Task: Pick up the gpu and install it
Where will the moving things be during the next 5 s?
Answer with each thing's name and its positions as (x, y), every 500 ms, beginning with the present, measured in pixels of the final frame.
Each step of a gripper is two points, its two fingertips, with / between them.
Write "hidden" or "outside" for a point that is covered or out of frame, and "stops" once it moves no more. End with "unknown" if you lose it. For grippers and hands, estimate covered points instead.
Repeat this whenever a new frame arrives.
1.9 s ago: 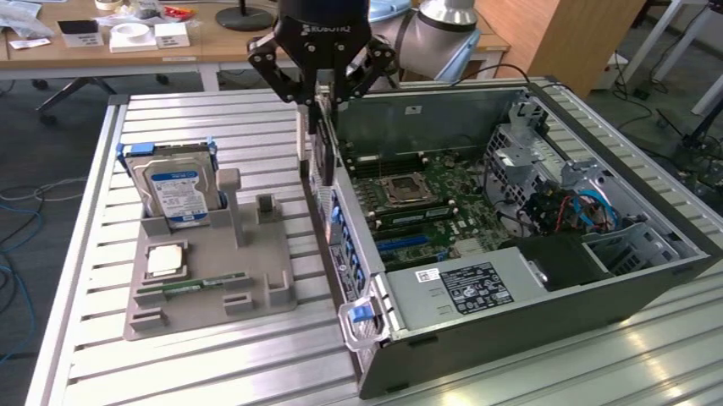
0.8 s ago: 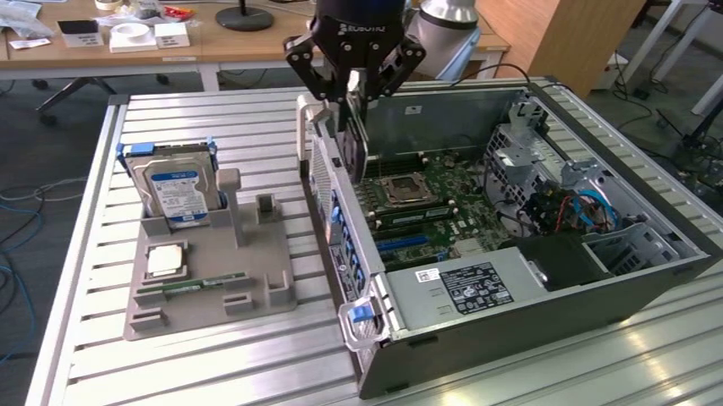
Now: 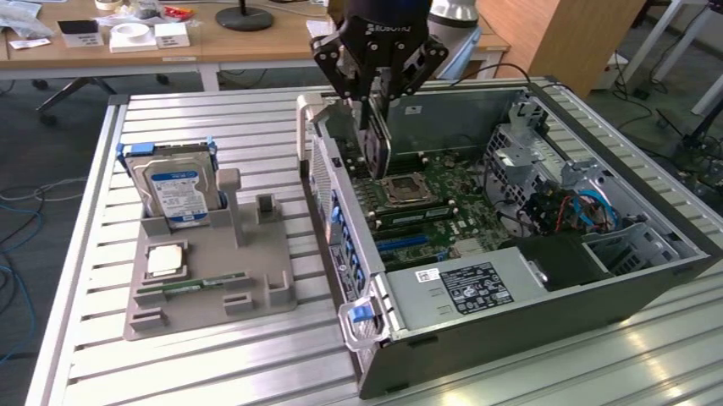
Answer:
graphics card: (376, 130) (387, 129) (399, 129) (410, 128) (421, 127) (433, 125) (443, 124) (452, 122) (459, 121) (465, 120) (471, 120)
gripper: (378, 124)/(364, 125) (390, 122)/(376, 123) (402, 121)/(388, 122) (414, 120)/(400, 121) (425, 119)/(411, 120) (436, 118)/(423, 119) (447, 117)/(434, 118) (458, 116)/(445, 117) (468, 115)/(455, 116) (475, 115)/(463, 115) (481, 114)/(469, 115)

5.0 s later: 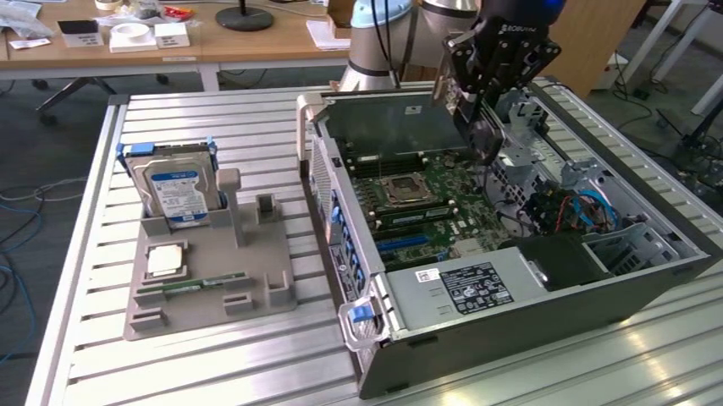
graphics card: (471, 120) (474, 119) (477, 119) (480, 118) (482, 117) (488, 117) (496, 116) (504, 115) (512, 113) (516, 113) (518, 112)
gripper: (481, 114)/(469, 115) (487, 114)/(474, 114) (490, 113)/(478, 114) (490, 113)/(478, 114) (492, 113)/(480, 114) (501, 112)/(489, 113) (510, 111)/(499, 112) (519, 110)/(508, 111) (526, 110)/(515, 111) stops

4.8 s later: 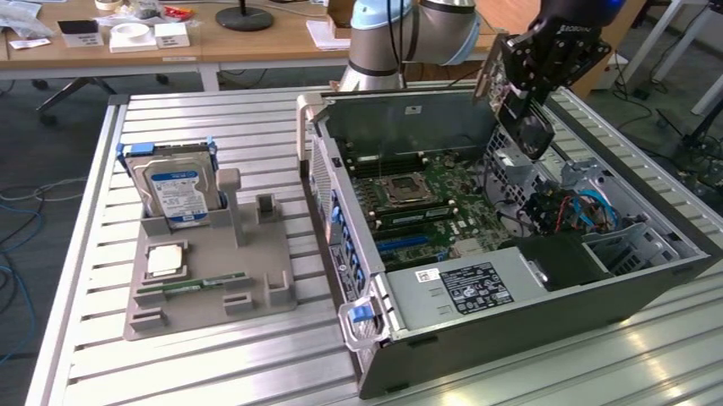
gripper: (529, 110)/(518, 110) (534, 109)/(523, 110) (537, 109)/(526, 110) (537, 109)/(526, 110) (536, 112)/(525, 113) (534, 117)/(523, 117) (532, 119)/(521, 120) (532, 119)/(521, 120) (531, 122)/(520, 123) stops

